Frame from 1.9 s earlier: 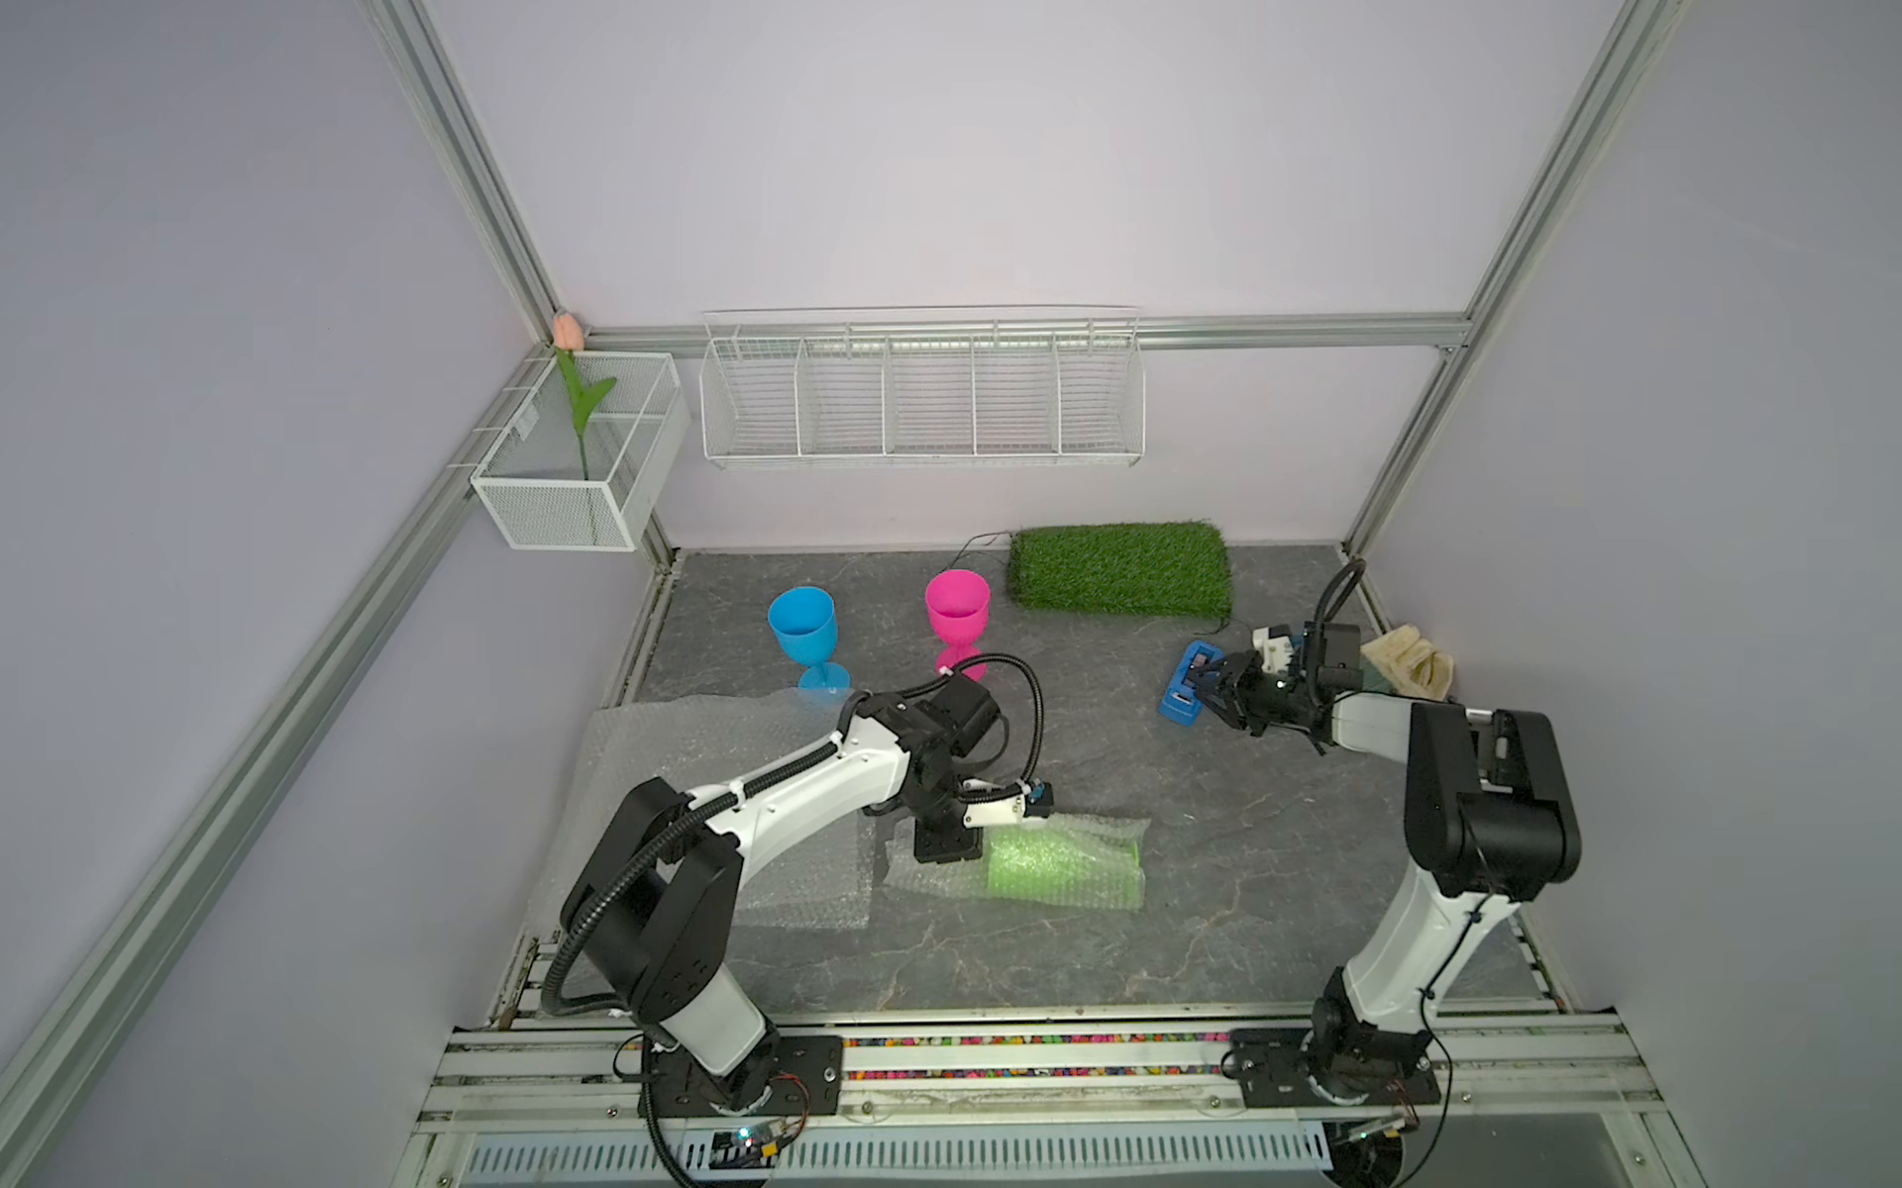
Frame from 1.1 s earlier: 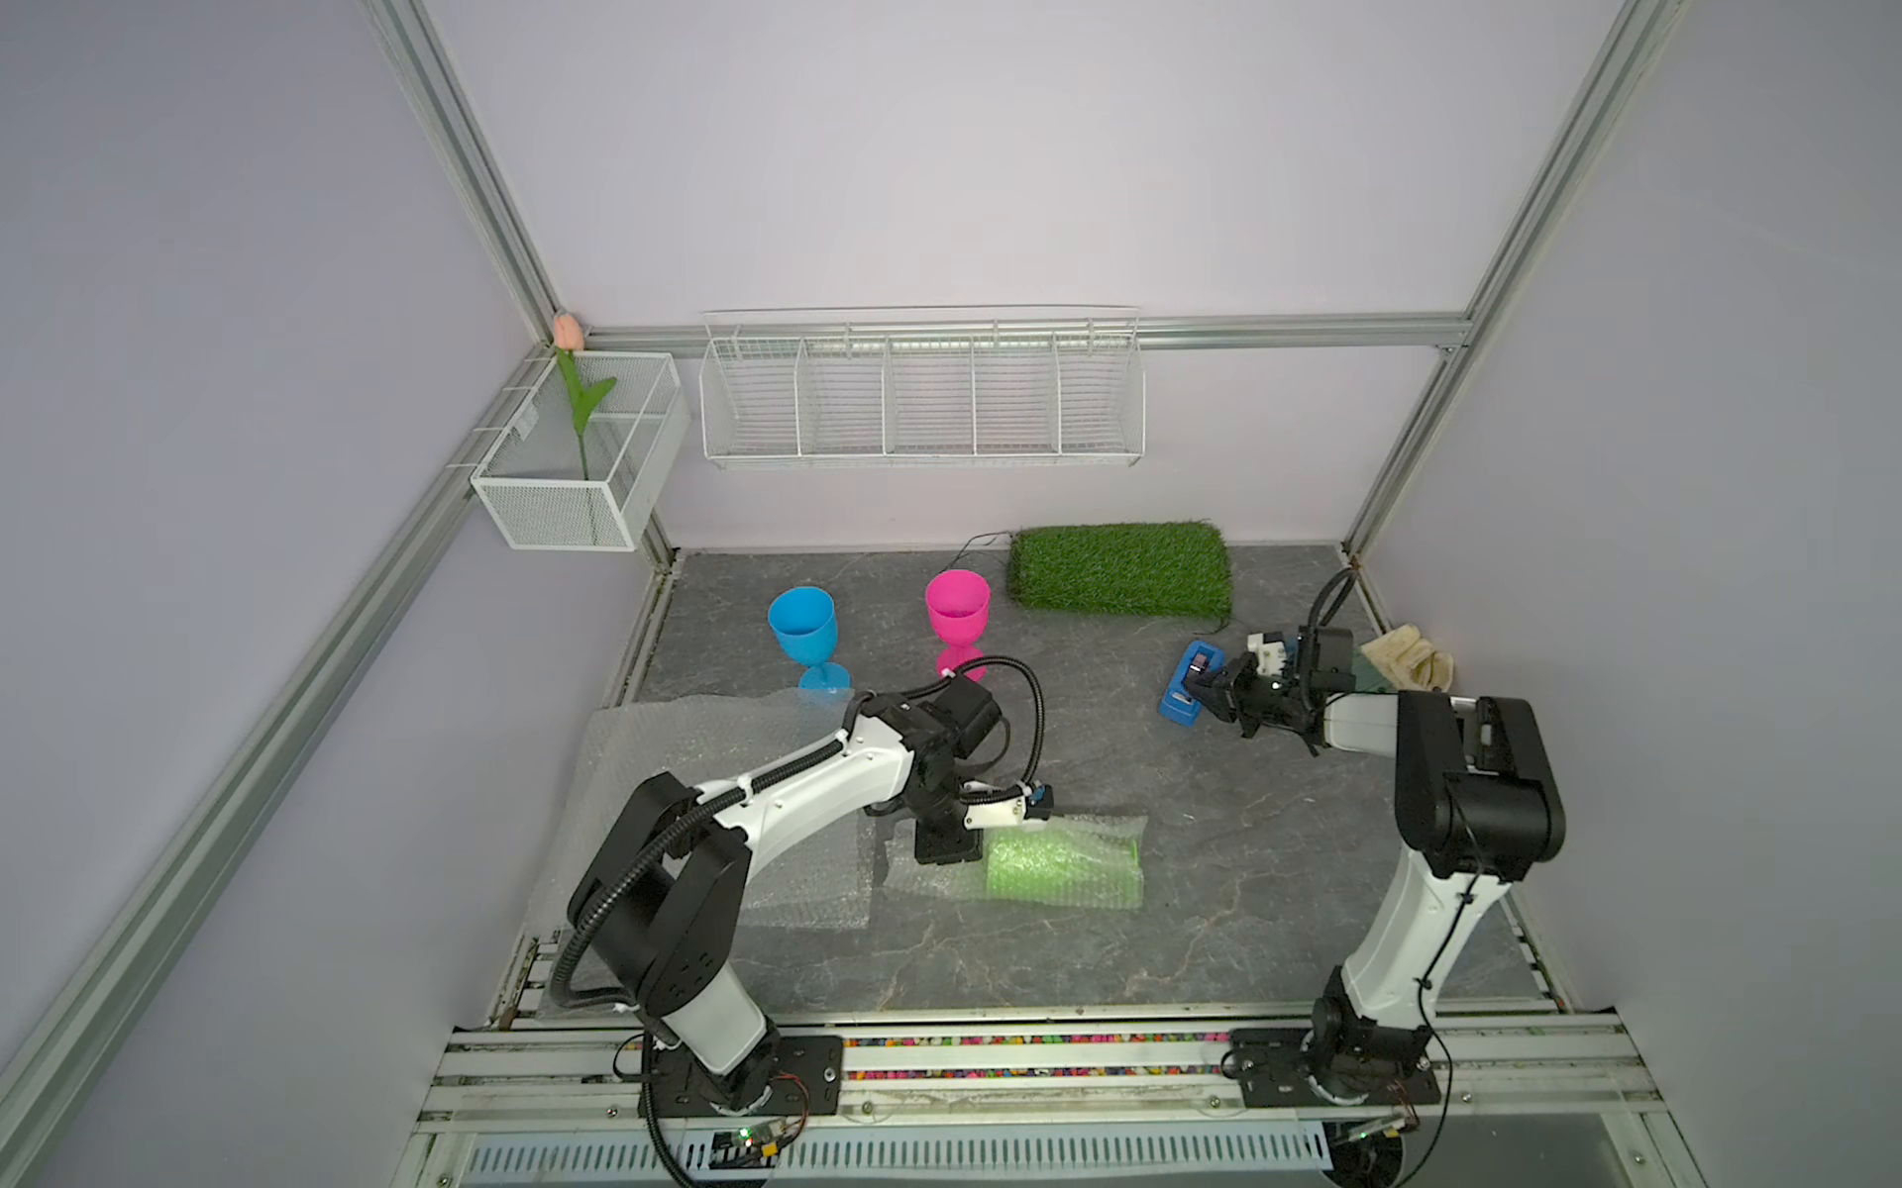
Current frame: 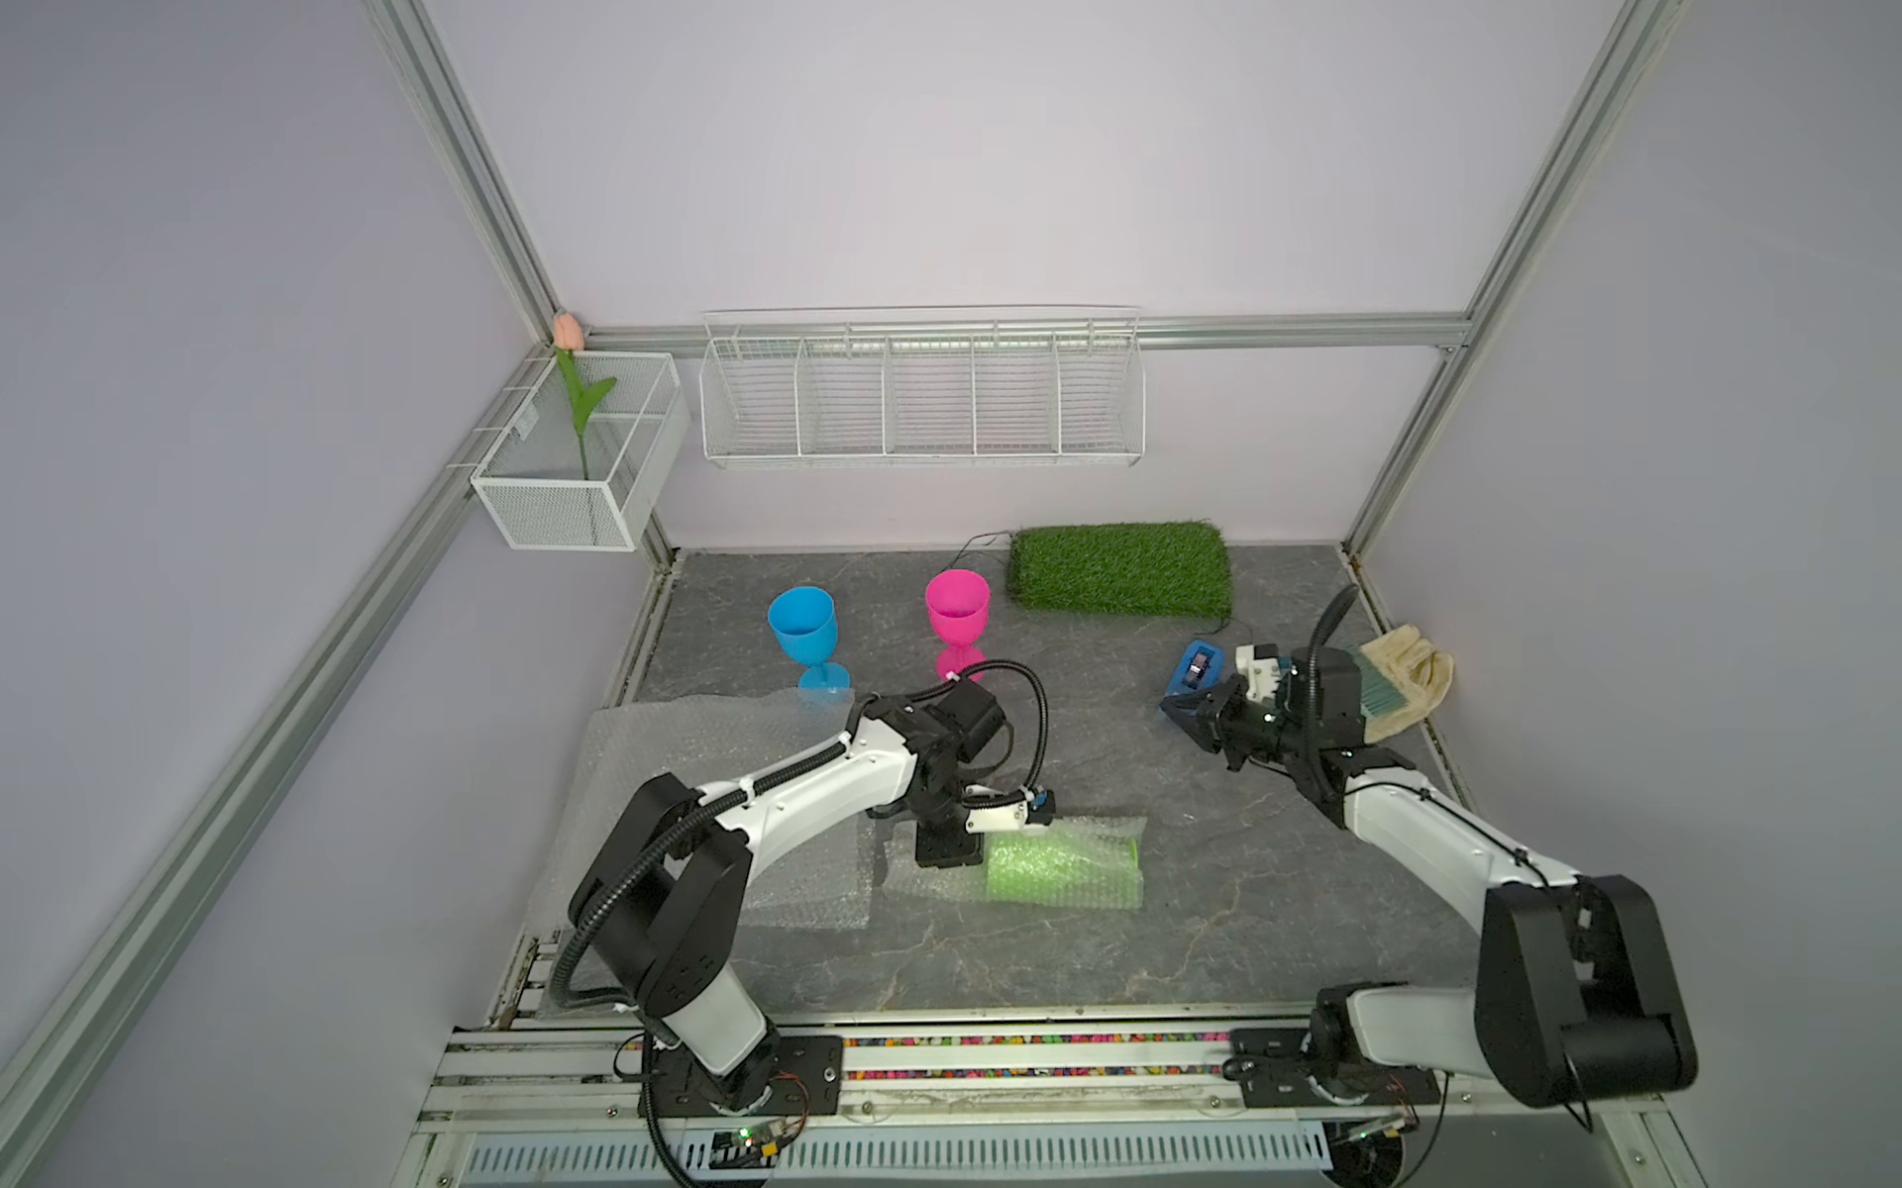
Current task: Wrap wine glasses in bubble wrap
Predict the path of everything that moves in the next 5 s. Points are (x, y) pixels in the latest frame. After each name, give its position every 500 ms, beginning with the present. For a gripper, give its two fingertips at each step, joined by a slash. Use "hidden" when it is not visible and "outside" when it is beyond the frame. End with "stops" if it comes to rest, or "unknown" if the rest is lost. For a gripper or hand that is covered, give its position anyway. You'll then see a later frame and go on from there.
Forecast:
robot's right gripper: (1166, 699)/(1166, 701) (1134, 775)/(1136, 778) (1127, 787)/(1139, 809) (1180, 730)/(1193, 750) (1168, 704)/(1180, 722) (1172, 698)/(1176, 705) (1175, 706)/(1176, 707) (1183, 727)/(1184, 728) (1199, 685)/(1201, 686) (1186, 690)/(1187, 689) (1118, 810)/(1119, 809)

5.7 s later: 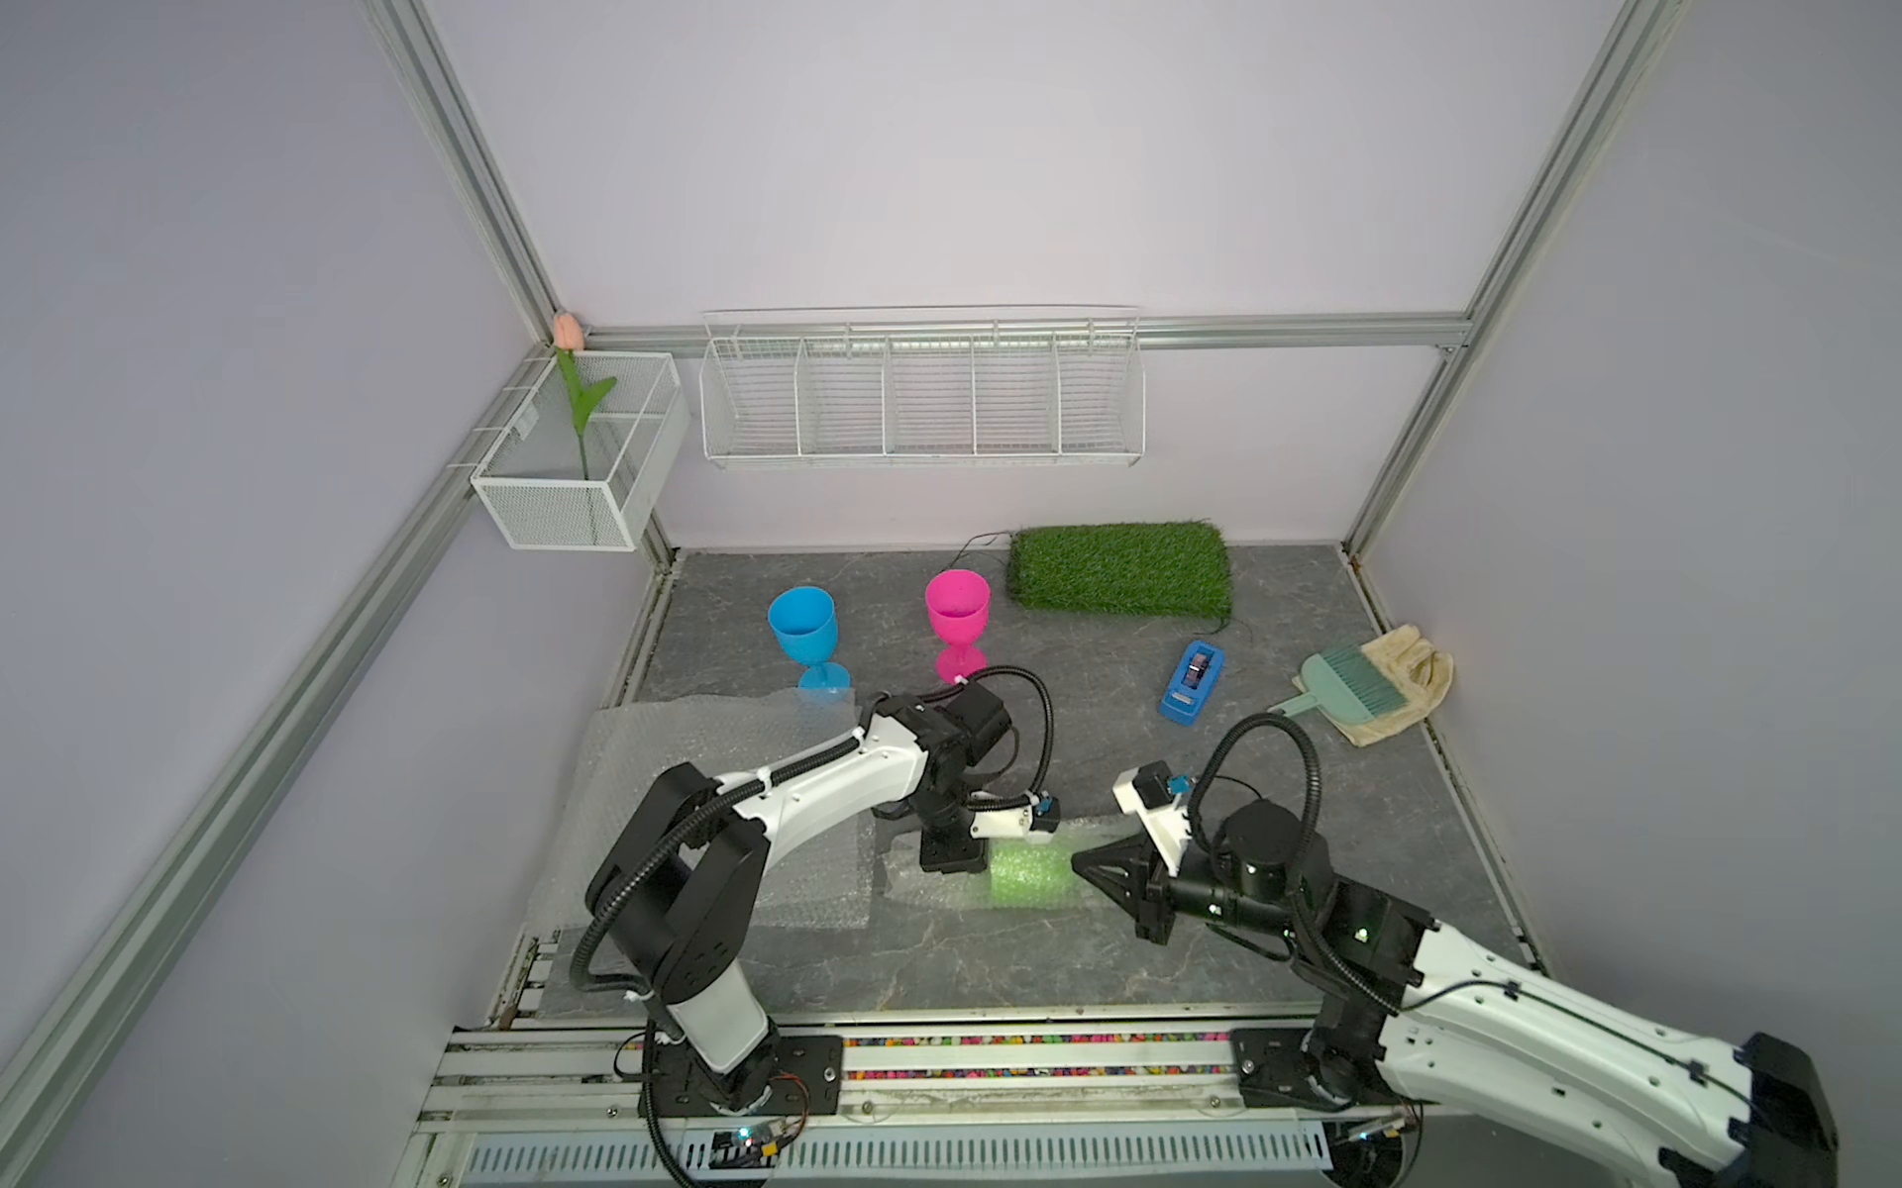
green wine glass in bubble wrap: (1037, 864) (1039, 868) (1041, 873) (1043, 876) (1043, 876) (1042, 876) (1037, 873) (1028, 843) (1029, 778) (1033, 807) (1044, 838)
robot's left gripper: (977, 868)/(977, 871) (979, 870)/(979, 872) (980, 883)/(980, 885) (982, 885)/(982, 887) (981, 883)/(982, 885) (980, 880)/(980, 882) (974, 882)/(974, 885) (947, 786)/(959, 834) (868, 747)/(911, 829) (858, 734)/(907, 824) (886, 774)/(912, 852)
robot's right gripper: (1075, 860)/(1075, 858) (1079, 802)/(1080, 801) (1079, 795)/(1080, 794) (1084, 820)/(1085, 819) (1129, 818)/(1157, 805) (1088, 872)/(1111, 815) (1077, 867)/(1083, 839) (1092, 830)/(1093, 828) (1134, 782)/(1134, 779) (1143, 818)/(1143, 815) (1153, 845)/(1154, 842)

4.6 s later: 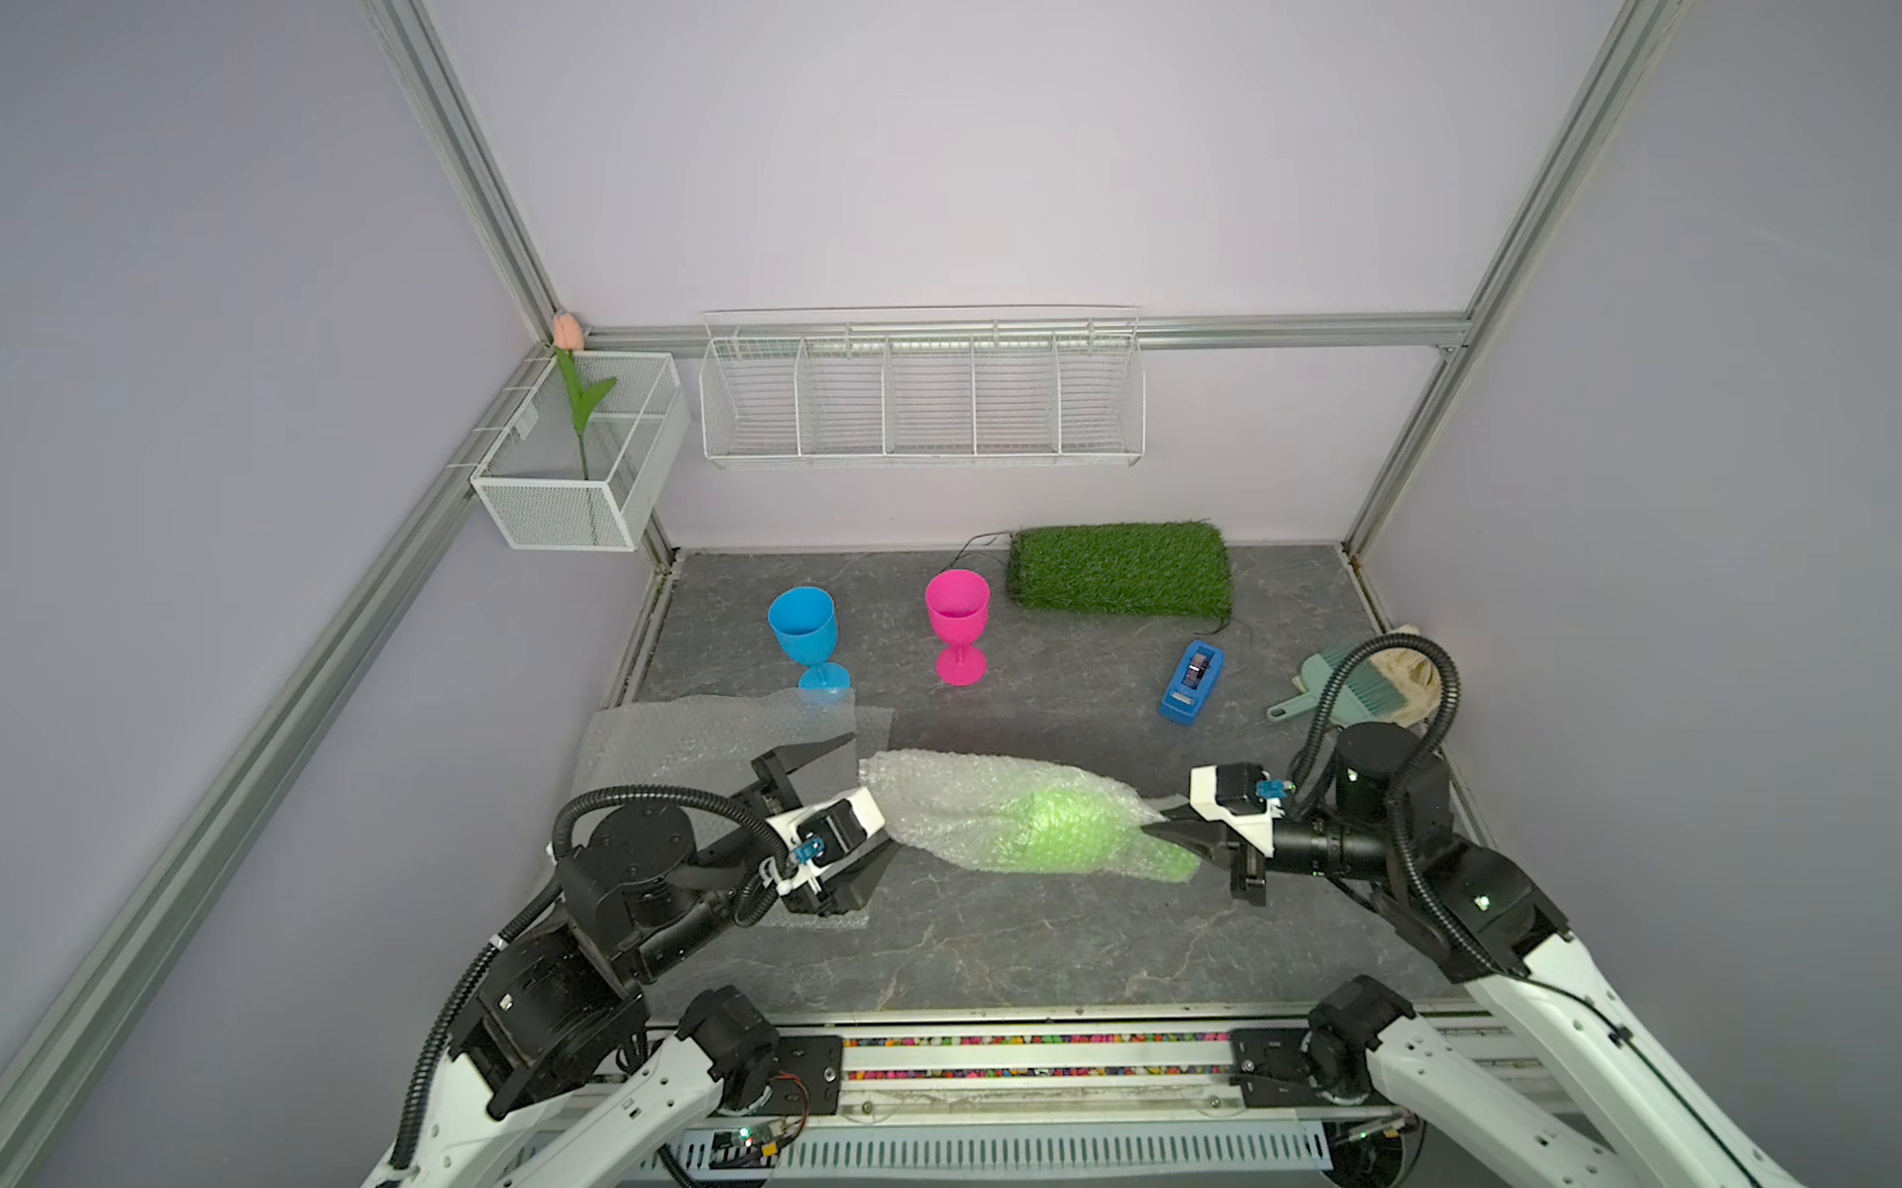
green wine glass in bubble wrap: (1034, 817) (1046, 843) (1034, 832) (1007, 846) (1016, 839) (1028, 832) stops
robot's left gripper: (856, 736)/(905, 828) (892, 794)/(909, 850) (898, 823)/(899, 826) (926, 803)/(927, 806) (958, 800)/(959, 803) (990, 802)/(991, 805) (1020, 785)/(1021, 788) (1034, 837)/(1035, 839) (1041, 841)/(1042, 844) (1032, 792)/(1040, 816) (989, 759)/(1014, 771)
robot's right gripper: (1146, 825)/(1146, 822) (1153, 845)/(1153, 842) (1131, 834)/(1131, 832) (1060, 853)/(1060, 851) (1027, 844)/(1028, 842) (1052, 840)/(1053, 838) stops

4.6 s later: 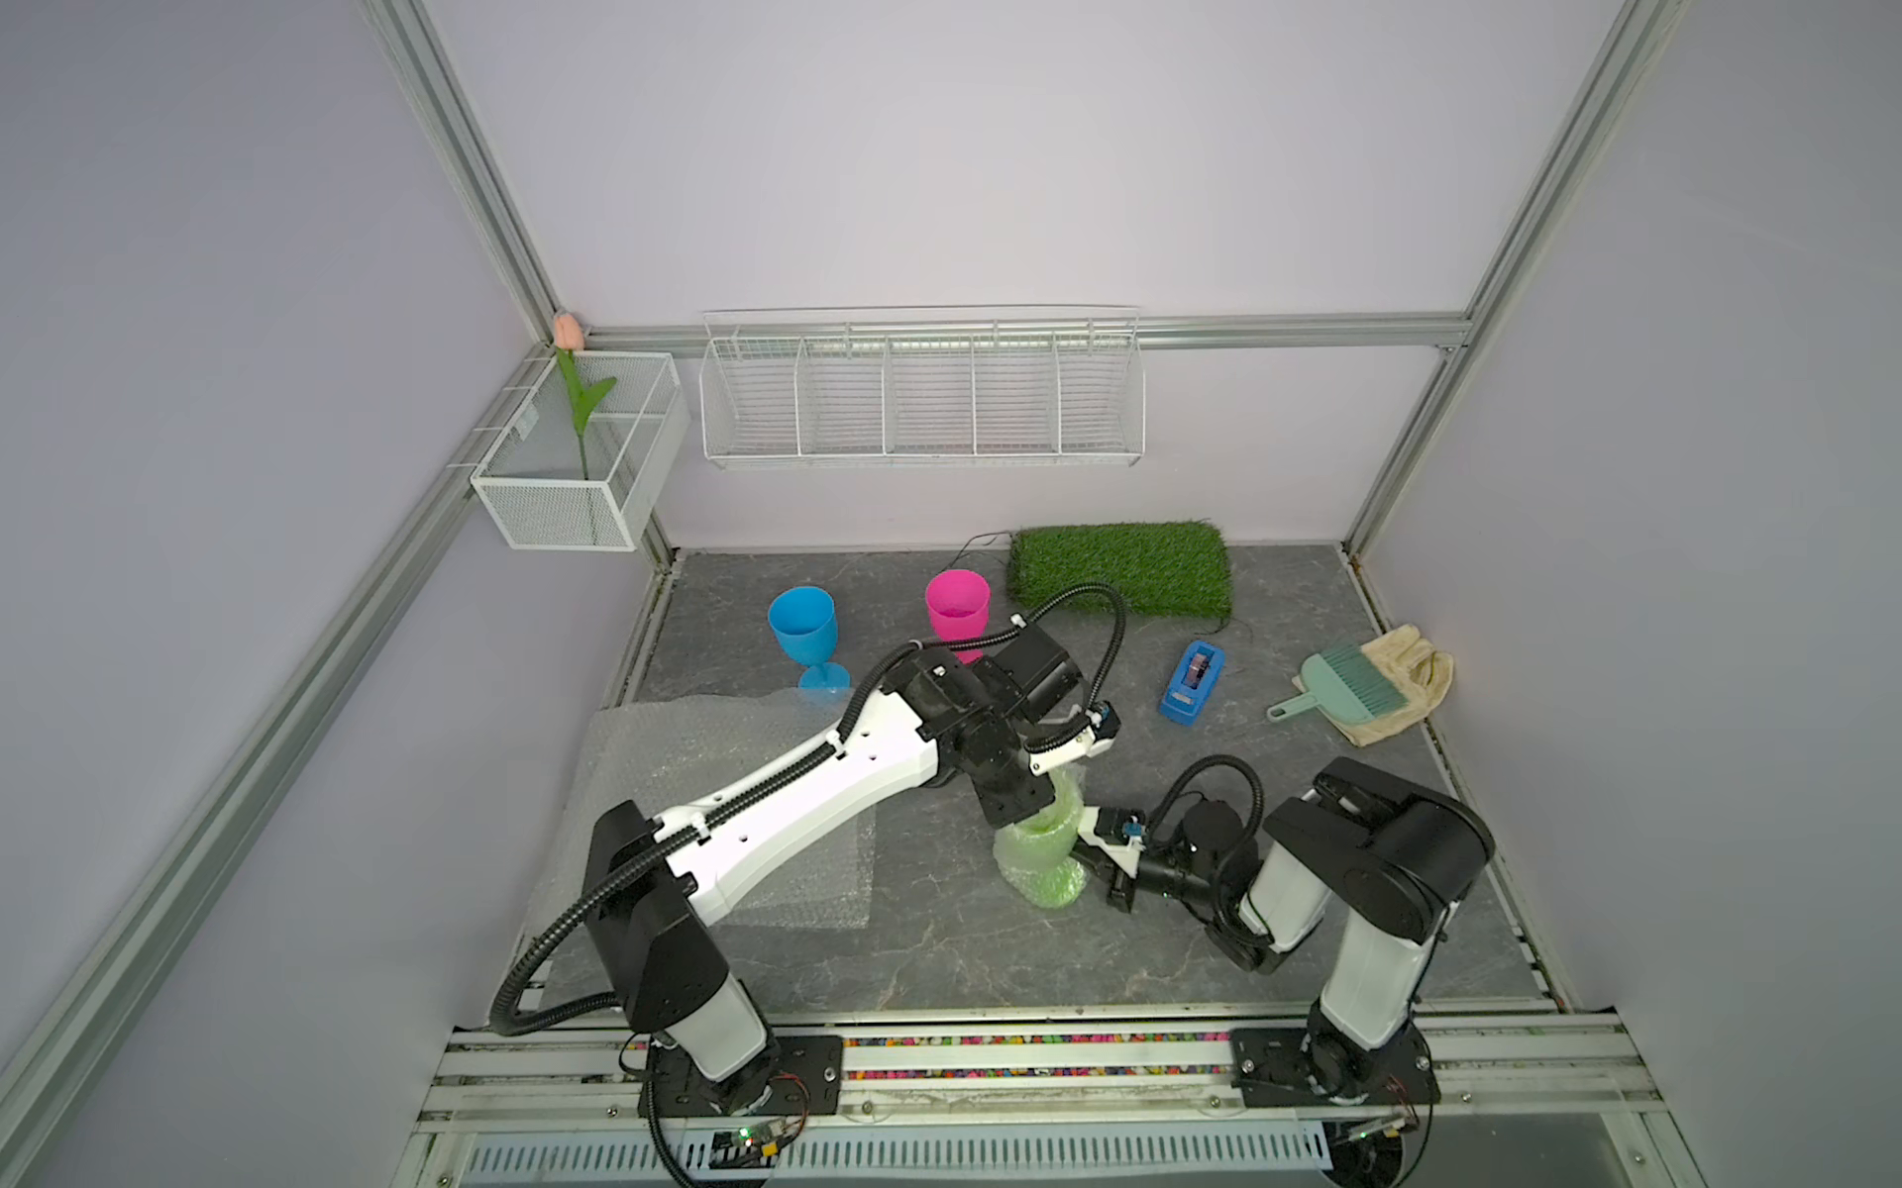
green wine glass in bubble wrap: (1040, 838) (1040, 832) (1037, 832) (1011, 813) (1002, 799) (1007, 796) (1012, 796) (1061, 729) (1106, 642) (1109, 617) (1106, 612)
robot's left gripper: (1025, 783)/(1035, 807) (989, 768)/(1015, 776) (1002, 802)/(1004, 802) (959, 781)/(961, 781) (963, 769)/(965, 769) (971, 764)/(973, 765) (978, 765)/(981, 766) (964, 732)/(1006, 736) (935, 749)/(977, 755) (914, 760)/(955, 765) (879, 759)/(916, 759)
robot's right gripper: (1055, 836)/(1056, 834) (1055, 835)/(1056, 833) (1055, 838)/(1060, 824) (1075, 810)/(1097, 776) (1068, 707)/(1092, 697) (1036, 738)/(1065, 741) (1033, 756)/(1047, 758) (1093, 714)/(1097, 714) (1158, 609)/(1161, 609) (1152, 586)/(1167, 588) (1154, 560)/(1184, 564)

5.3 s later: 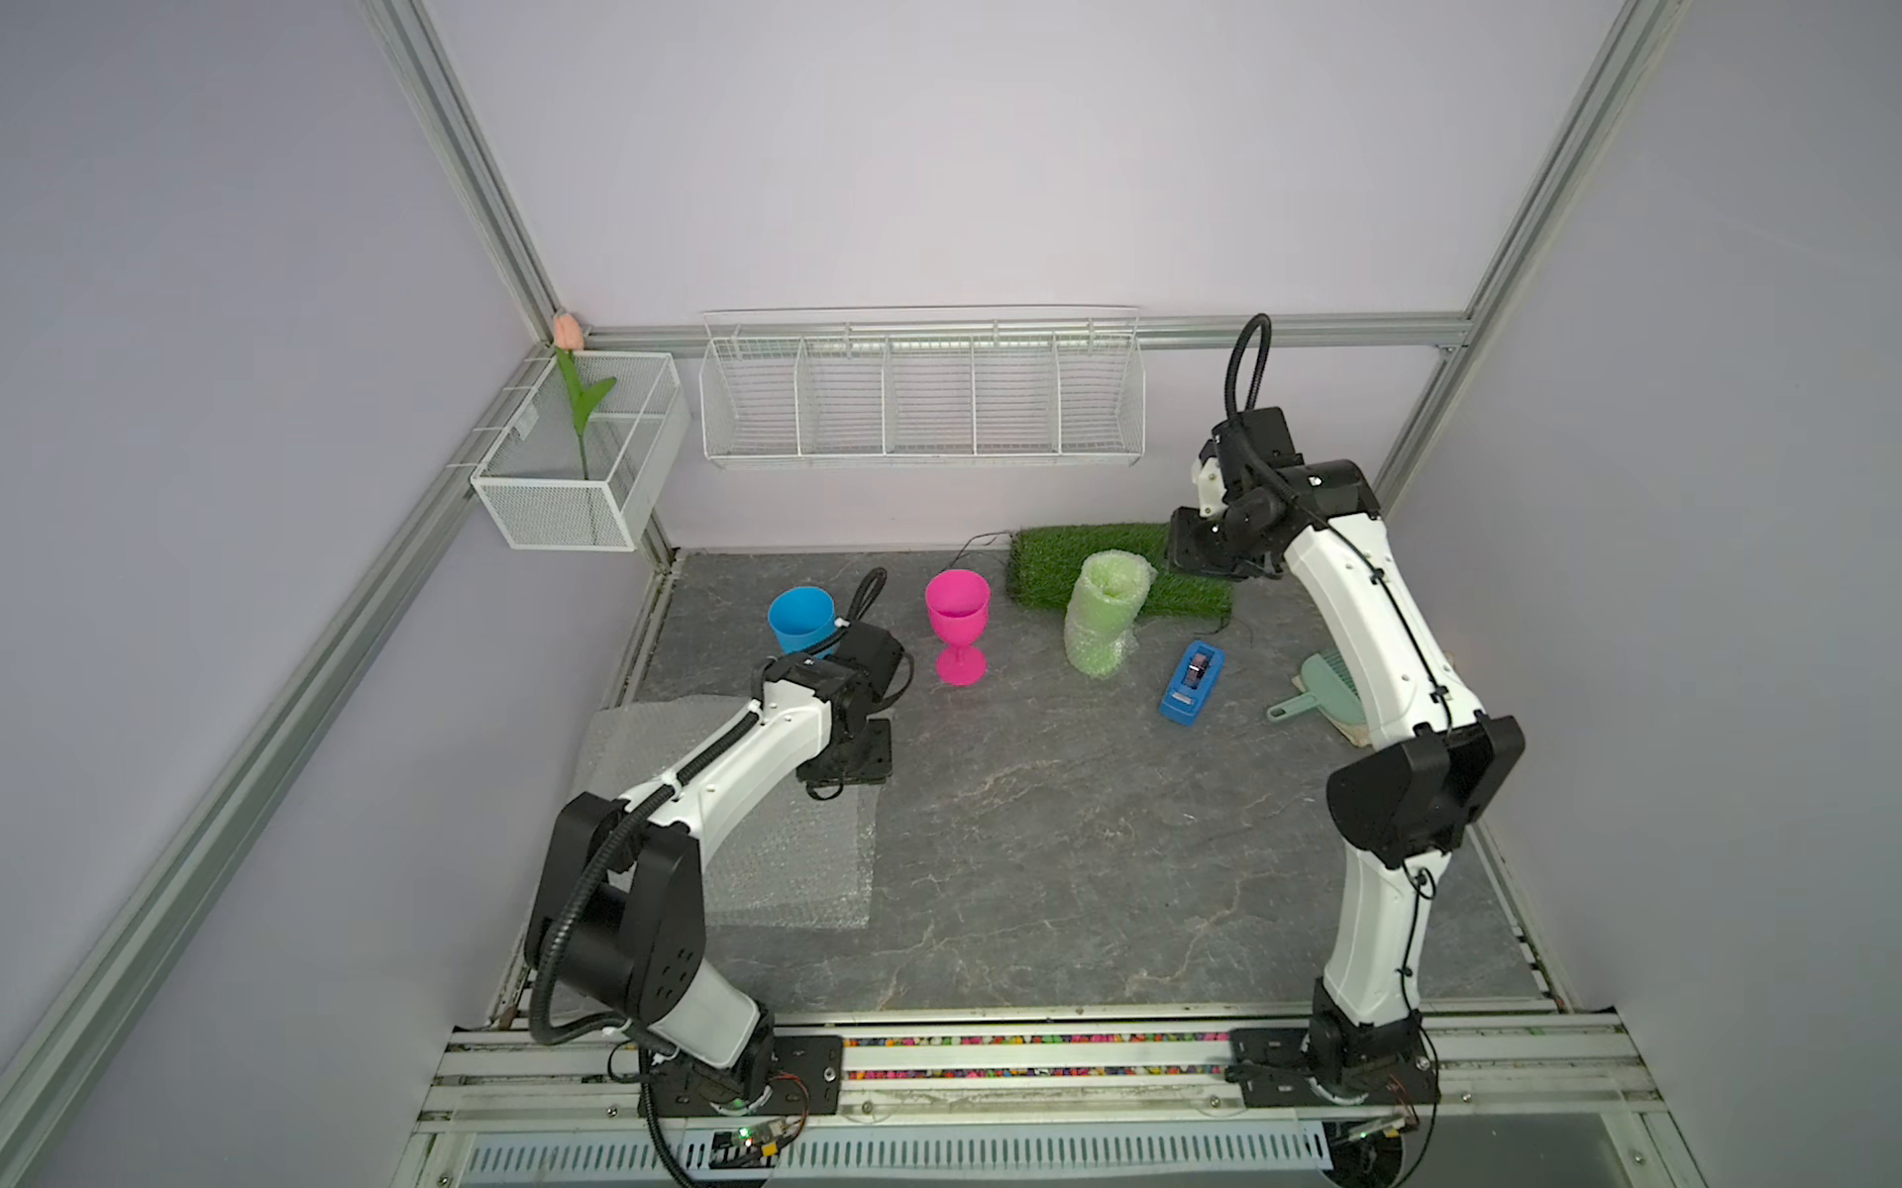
clear bubble wrap sheet: (713, 808) (713, 808) (712, 805) (717, 798) (760, 795) (915, 801) (1034, 799) (1068, 799) stops
robot's left gripper: (834, 775)/(869, 773) (836, 797)/(859, 796) (832, 787)/(843, 786) (826, 786)/(829, 785) (862, 726)/(864, 726) (1061, 753)/(1063, 753) (1169, 774)/(1173, 773) (1154, 754)/(1196, 754) (953, 740)/(991, 735) (898, 776)/(940, 773) (906, 806)/(928, 803)
robot's right gripper: (1172, 554)/(1204, 558) (1181, 599)/(1213, 602) (1192, 598)/(1224, 601) (1194, 601)/(1226, 604) (1205, 607)/(1238, 611) (1234, 607)/(1267, 611) (1251, 619)/(1284, 624) (1250, 649)/(1283, 654) (1210, 726)/(1245, 732) (1193, 769)/(1227, 775) (1195, 772)/(1216, 775)

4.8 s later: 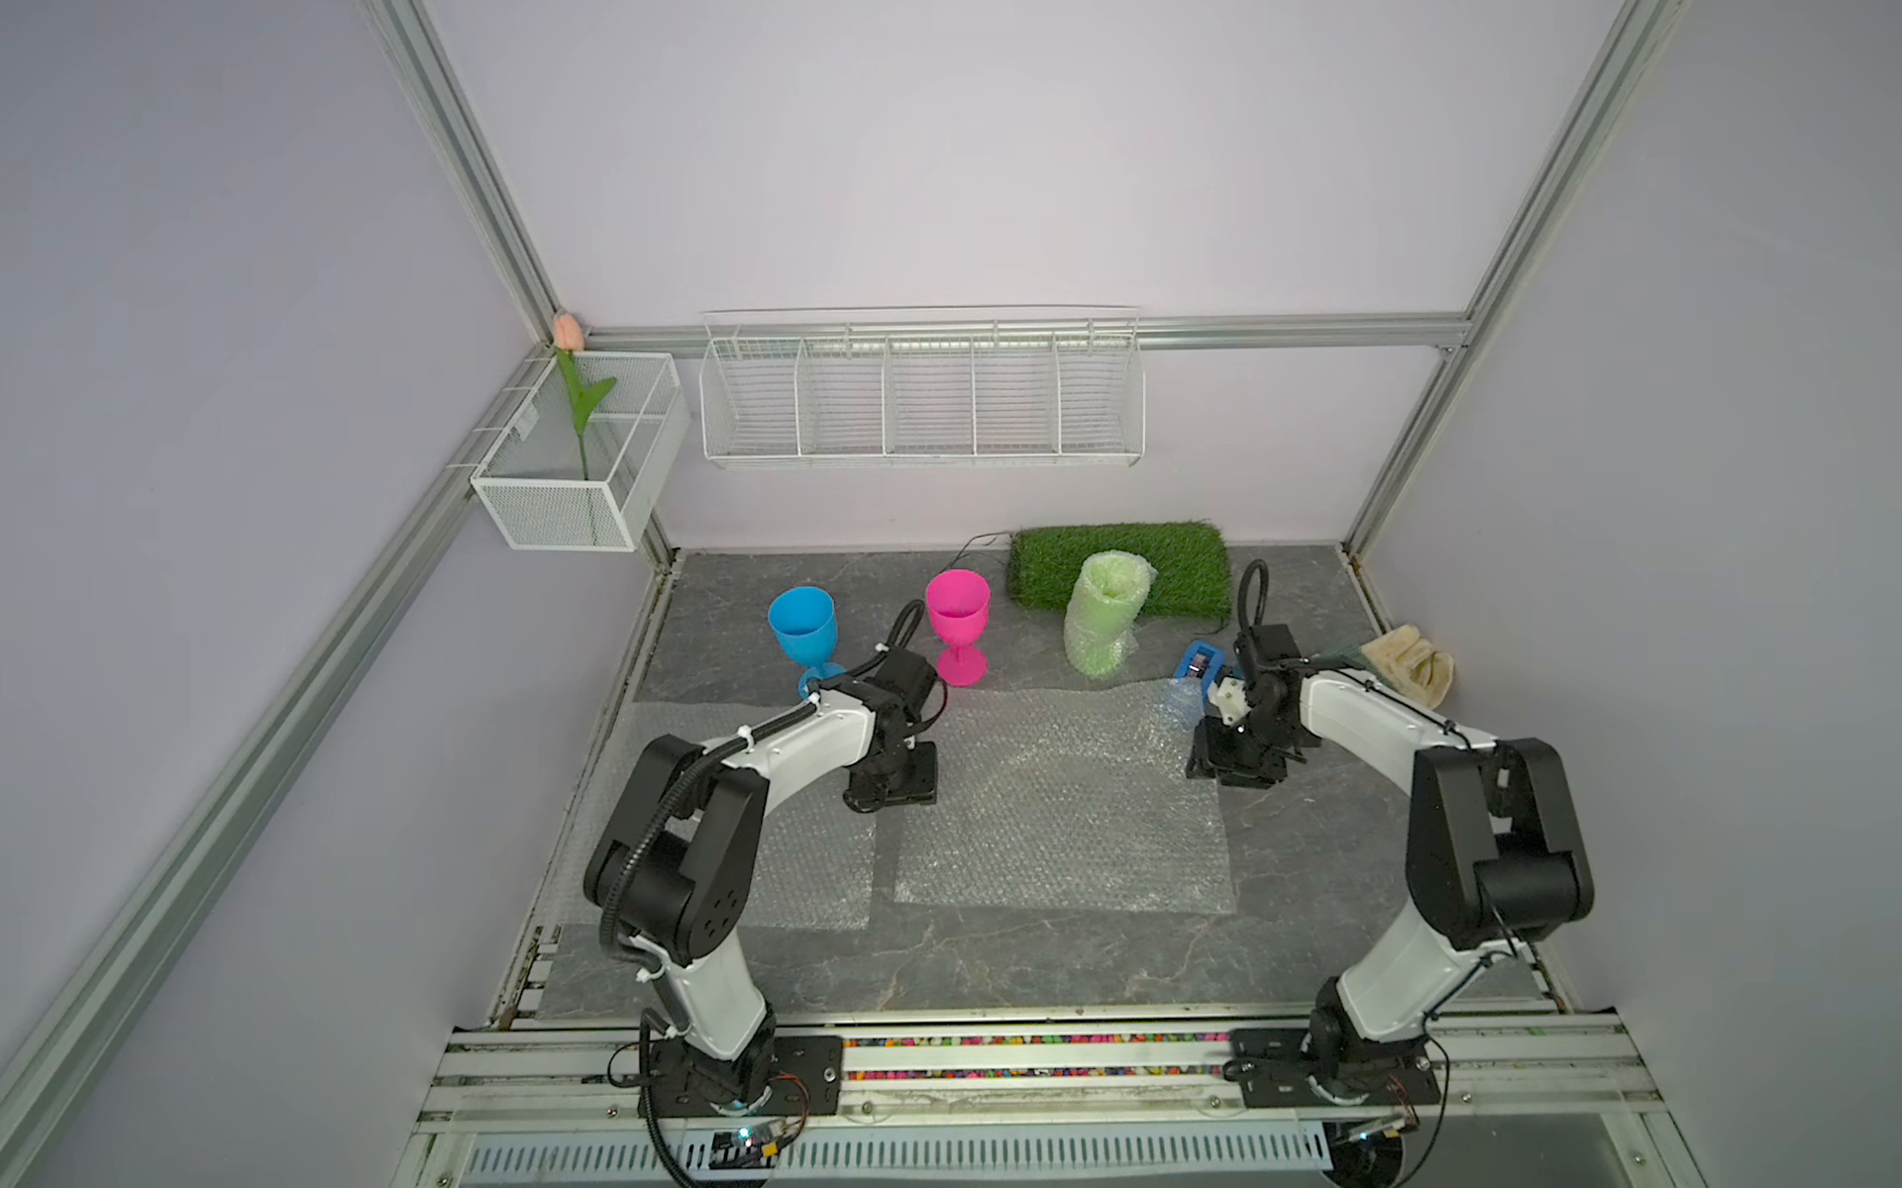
clear bubble wrap sheet: (1064, 799) (1069, 814) (1067, 848) stops
robot's left gripper: (893, 802)/(930, 799) (918, 818)/(919, 817) (911, 849)/(912, 848) (903, 855)/(916, 852) (871, 813)/(909, 808) (806, 743)/(887, 743) (770, 719)/(853, 723) stops
robot's right gripper: (1190, 770)/(1222, 776) (1206, 780)/(1210, 781) (1215, 835)/(1218, 836) (1214, 812)/(1234, 817) (1158, 747)/(1223, 748) (1071, 658)/(1122, 646) (981, 624)/(1025, 594) (949, 618)/(993, 587) (937, 620)/(979, 591) stops

